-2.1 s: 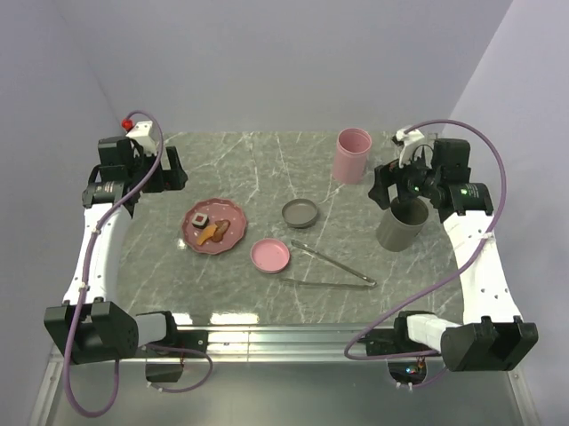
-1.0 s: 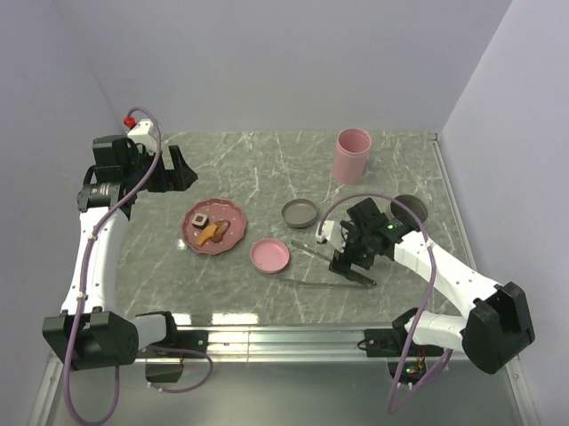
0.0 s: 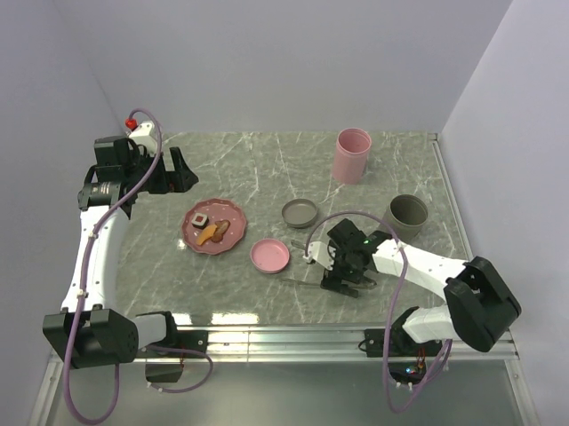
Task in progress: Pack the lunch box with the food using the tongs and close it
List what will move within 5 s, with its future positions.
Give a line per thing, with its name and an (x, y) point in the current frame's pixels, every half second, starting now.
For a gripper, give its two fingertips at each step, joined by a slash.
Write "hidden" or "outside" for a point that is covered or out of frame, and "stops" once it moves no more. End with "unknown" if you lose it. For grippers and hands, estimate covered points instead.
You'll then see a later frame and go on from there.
metal tongs: (327, 270) (326, 270) (324, 271) (322, 271) (330, 276) (331, 272) (328, 264) (300, 228) (262, 211) (240, 214) (230, 216)
robot's left gripper: (169, 178)/(197, 178) (171, 179)/(199, 179) (172, 179)/(199, 179) (173, 179)/(200, 179) (174, 179)/(201, 180) (176, 180)/(202, 180) (183, 181)/(207, 185) (182, 171)/(204, 173) (161, 161)/(182, 155) (155, 164)/(176, 157) (152, 166)/(174, 159)
robot's right gripper: (344, 292)/(349, 265) (331, 289)/(337, 262) (326, 289)/(331, 266) (323, 287)/(329, 266) (334, 292)/(339, 273) (335, 283)/(340, 264) (326, 274)/(332, 255) (296, 237)/(302, 220) (262, 222)/(268, 208) (233, 224)/(239, 209) (231, 229)/(237, 215)

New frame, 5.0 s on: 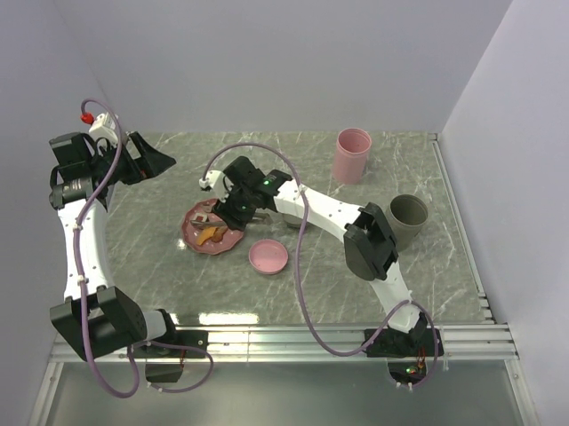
metal tongs: (230, 216) (231, 220) (229, 219) (241, 202) (271, 160) (321, 155) (373, 152) (381, 151) (354, 154) (297, 190) (259, 217)
sushi roll piece: (200, 219) (200, 219) (200, 219) (210, 196) (234, 147) (290, 141) (347, 136) hidden hidden hidden hidden
robot's left gripper: (152, 166)/(174, 160) (152, 167)/(173, 161) (151, 168)/(173, 161) (151, 168)/(172, 161) (152, 168)/(173, 161) (153, 168)/(173, 160) (156, 168)/(175, 160) (156, 168)/(176, 160) (158, 168)/(177, 160) (159, 170)/(178, 162) (159, 177)/(179, 171)
robot's right gripper: (230, 229)/(237, 214) (231, 232)/(237, 218) (230, 229)/(235, 219) (229, 220)/(233, 210) (271, 167)/(278, 159) (356, 146)/(366, 143) (378, 155)/(387, 152) (373, 158)/(386, 155) (353, 156)/(366, 149) (289, 203)/(296, 191) (257, 230)/(260, 216)

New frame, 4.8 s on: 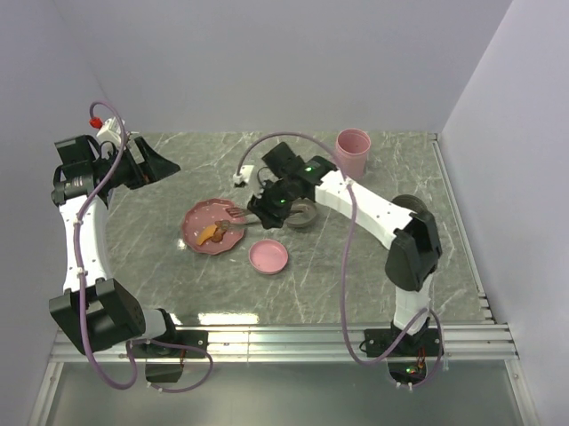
metal tongs: (262, 216) (253, 219) (245, 222) (238, 220) (233, 218) (233, 218) (234, 220) (234, 221) (235, 219) (232, 216) (236, 223)
robot's left gripper: (160, 173)/(179, 166) (159, 179)/(179, 173) (159, 179)/(180, 174) (160, 181)/(180, 175) (159, 181)/(180, 175) (160, 182)/(180, 175) stops
robot's right gripper: (265, 227)/(269, 213) (251, 232)/(254, 218) (243, 236)/(244, 220) (241, 236)/(241, 221) (237, 226)/(237, 218) (236, 227)/(237, 213) (232, 229)/(235, 215) (235, 230)/(237, 221) (235, 227)/(237, 219) (234, 224)/(236, 217) (238, 234)/(242, 222)

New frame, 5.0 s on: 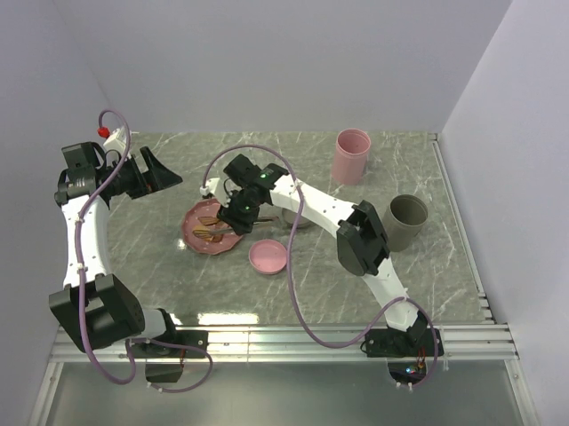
metal tongs: (236, 224) (239, 227) (240, 229) (236, 223) (235, 225) (235, 229) (235, 228) (232, 227) (239, 217) (301, 192) (378, 205)
orange food slice: (203, 233) (203, 231) (203, 231) (203, 231) (203, 231) (203, 232) (199, 232) (197, 231) (197, 218) (253, 180) (335, 183)
robot's left gripper: (161, 186)/(181, 178) (161, 187)/(181, 179) (161, 186)/(181, 179) (161, 186)/(180, 178) (160, 187)/(180, 180) (161, 189)/(180, 181) (159, 189)/(178, 181) (159, 189)/(178, 181) (160, 189)/(178, 181) (157, 185)/(178, 182) (174, 179)/(197, 184)
robot's right gripper: (238, 234)/(242, 222) (241, 237)/(245, 225) (242, 241)/(246, 228) (237, 233)/(241, 220) (238, 238)/(242, 224) (236, 240)/(241, 226) (237, 237)/(239, 229) (234, 237)/(236, 231) (236, 221)/(239, 216) (304, 199)/(308, 194) (376, 205)/(381, 201)

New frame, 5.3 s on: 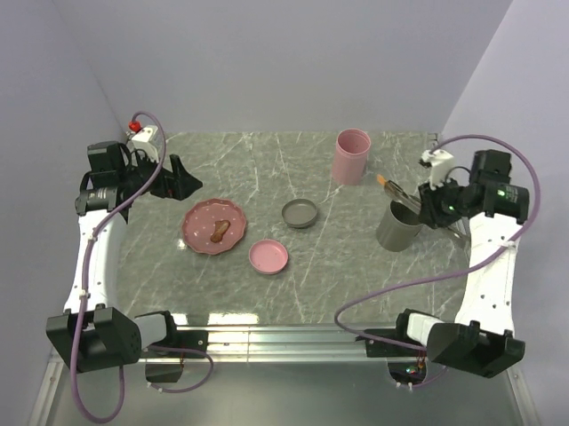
metal tongs: (426, 213) (449, 219) (447, 223) (440, 225) (386, 212) (332, 199) (284, 213) (265, 217) (260, 220) (254, 218) (243, 218)
orange food slice: (386, 185) (413, 189) hidden hidden hidden hidden hidden hidden hidden hidden hidden
robot's left gripper: (178, 177)/(201, 183) (178, 177)/(202, 183) (179, 180)/(202, 186) (178, 179)/(202, 185) (179, 180)/(202, 184) (161, 184)/(181, 178) (166, 198)/(186, 193) stops
robot's right gripper: (420, 218)/(426, 215) (445, 226)/(451, 223) (444, 233)/(450, 230) (441, 234)/(453, 228) (415, 201)/(427, 193) (330, 205)/(337, 195) (277, 224)/(283, 215) (258, 226)/(262, 219) (262, 229)/(266, 223) (254, 227)/(257, 221) (241, 227)/(245, 222)

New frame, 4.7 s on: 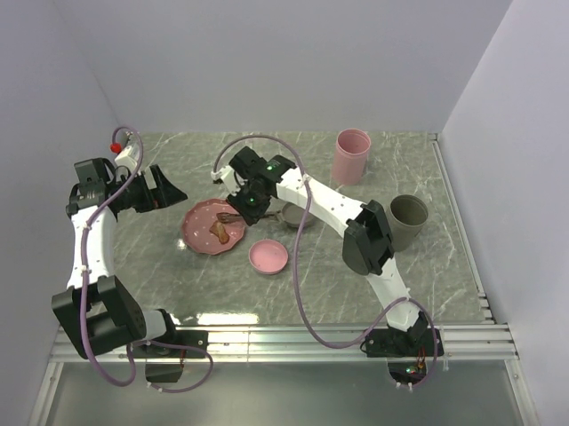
metal tongs: (250, 217) (243, 220) (251, 225) (251, 228) (248, 231) (246, 234) stops
brown chicken drumstick: (219, 232) (219, 232) (219, 232) (219, 232) (219, 232) (214, 234) (211, 235) (211, 235) (211, 235) (210, 235) (205, 233)
robot's right gripper: (249, 225)/(252, 219) (240, 228)/(245, 221) (251, 235)/(260, 222) (245, 239)/(254, 226) (245, 242)/(254, 229) (244, 243)/(250, 235) (243, 240)/(247, 234) (243, 238)/(251, 227) (244, 239)/(252, 227) (245, 244)/(252, 231) (246, 241)/(250, 234)

